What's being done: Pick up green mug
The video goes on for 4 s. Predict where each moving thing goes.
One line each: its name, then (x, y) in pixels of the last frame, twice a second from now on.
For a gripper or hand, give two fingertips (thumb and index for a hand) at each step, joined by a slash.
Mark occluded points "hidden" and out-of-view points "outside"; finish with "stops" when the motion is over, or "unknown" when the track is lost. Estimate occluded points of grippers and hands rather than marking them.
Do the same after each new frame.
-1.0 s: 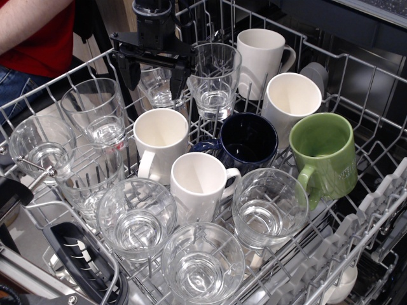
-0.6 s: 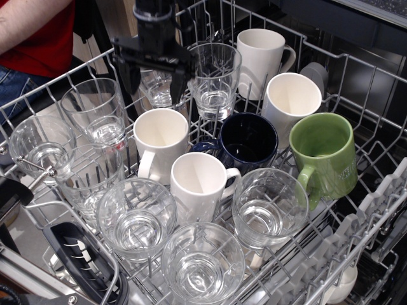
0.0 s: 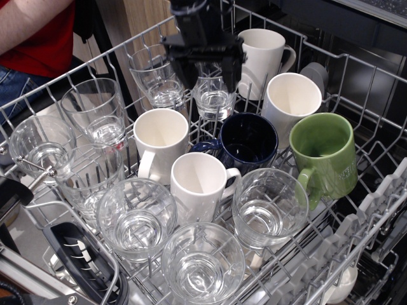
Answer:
black robot gripper: (189, 89)/(231, 93) (232, 87)/(273, 94) (284, 114)/(329, 123) (295, 129)/(341, 132) (312, 147)/(358, 152) (319, 157)/(365, 165) (331, 156)/(357, 164) (343, 152)/(359, 156) (352, 144)/(367, 144)
human hand: outside outside outside outside (2, 10)/(9, 23) (5, 20)/(15, 28) (8, 15)/(18, 23) outside outside

